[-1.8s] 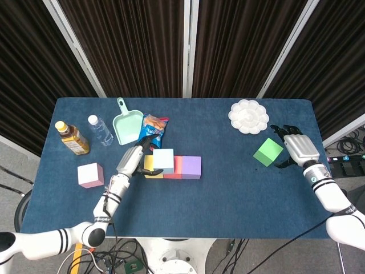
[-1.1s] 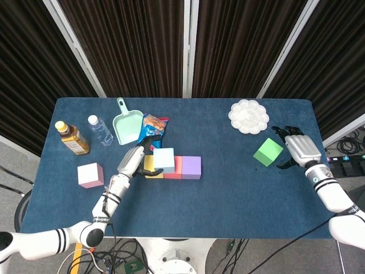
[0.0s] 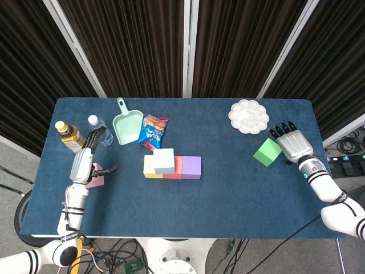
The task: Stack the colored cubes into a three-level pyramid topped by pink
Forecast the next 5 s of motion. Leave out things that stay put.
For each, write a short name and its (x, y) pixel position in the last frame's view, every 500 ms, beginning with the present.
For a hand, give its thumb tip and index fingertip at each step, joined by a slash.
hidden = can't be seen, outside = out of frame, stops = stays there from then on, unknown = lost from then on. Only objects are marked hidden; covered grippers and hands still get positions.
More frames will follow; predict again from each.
green cube: (268, 152) (267, 152) (262, 152) (246, 144) (225, 146) (202, 154) (190, 157) (187, 160) stops
left robot hand: (119, 165)/(106, 128) (116, 166)/(103, 130) (113, 168)/(101, 132) (100, 167)/(84, 130) (90, 168)/(73, 132) (86, 170)/(69, 134) (84, 171)/(67, 135) (83, 172)/(66, 137) (83, 172)/(66, 137) (88, 173)/(72, 138) (93, 172)/(77, 137)
right robot hand: (284, 161)/(269, 131) (275, 159)/(255, 131) (266, 161)/(247, 131) (249, 155)/(242, 116) (226, 157)/(227, 116) (203, 165)/(202, 125) (191, 168)/(188, 128) (189, 170)/(186, 131) (186, 172)/(182, 133) (191, 173)/(178, 133) (200, 167)/(186, 130)

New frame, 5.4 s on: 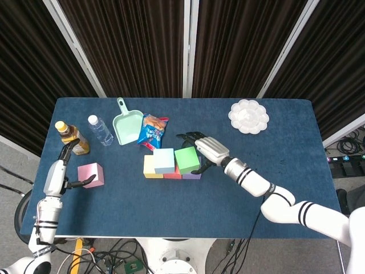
right robot hand: (191, 172)/(176, 135) (189, 168)/(176, 131) (189, 167)/(178, 129) (186, 171)/(177, 133) (185, 172)/(176, 134) (185, 171)/(177, 132) (184, 171)/(177, 133) (184, 172)/(178, 134) (184, 171)/(178, 133) (185, 172)/(177, 134) (182, 172)/(173, 133)

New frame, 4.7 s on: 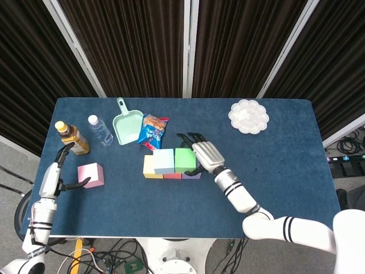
right robot hand: (185, 172)/(177, 134) (180, 172)/(171, 133) (163, 174)/(153, 135) (163, 170)/(154, 131) (162, 169)/(155, 130) (163, 169)/(155, 129) (163, 169)/(156, 130) (163, 170)/(155, 131) (164, 170)/(155, 129) (185, 169)/(176, 129) (189, 170)/(181, 131)

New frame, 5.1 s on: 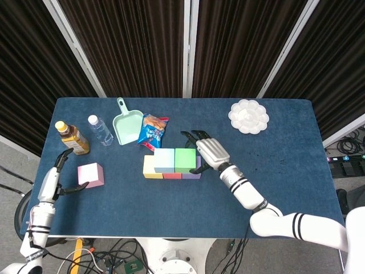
left robot hand: (89, 182)/(73, 148) (90, 182)/(74, 148) (95, 180)/(82, 145) (97, 178)/(84, 143) stops

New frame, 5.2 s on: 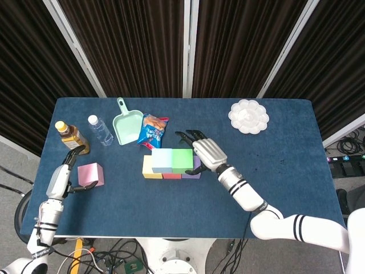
left robot hand: (98, 181)/(85, 146) (109, 187)/(106, 158) (120, 177)/(122, 146) (132, 175)/(132, 142) (140, 174)/(139, 139) (144, 172)/(144, 138) (144, 173)/(143, 139) (131, 171)/(129, 136) (97, 183)/(95, 147) (95, 190)/(94, 154) (96, 186)/(91, 151)
right robot hand: (185, 171)/(175, 132) (189, 164)/(182, 122) (201, 156)/(201, 110) (205, 156)/(207, 111) (209, 156)/(211, 111) (213, 156)/(215, 111) (212, 158)/(213, 113) (214, 155)/(216, 110) (218, 156)/(221, 111) (220, 156)/(223, 111) (222, 154)/(227, 109)

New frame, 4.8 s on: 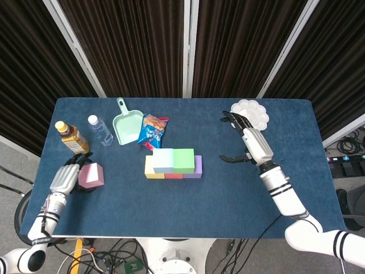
pink cube: (91, 175) (90, 173) (108, 155) (151, 151) (166, 152) (172, 153) stops
left robot hand: (95, 188)/(92, 153) (96, 183)/(90, 147) (113, 166)/(111, 124) (156, 163)/(162, 120) (171, 163)/(179, 122) (176, 164)/(185, 124) (177, 164)/(185, 124) (177, 163)/(183, 123) stops
right robot hand: (220, 156)/(223, 111) (226, 152)/(233, 106) (235, 150)/(246, 103) (243, 147)/(259, 100) (248, 146)/(265, 100) (252, 146)/(268, 102) (254, 147)/(270, 102) (255, 147)/(271, 102) (255, 147)/(271, 104) (257, 148)/(273, 105) (257, 149)/(273, 106)

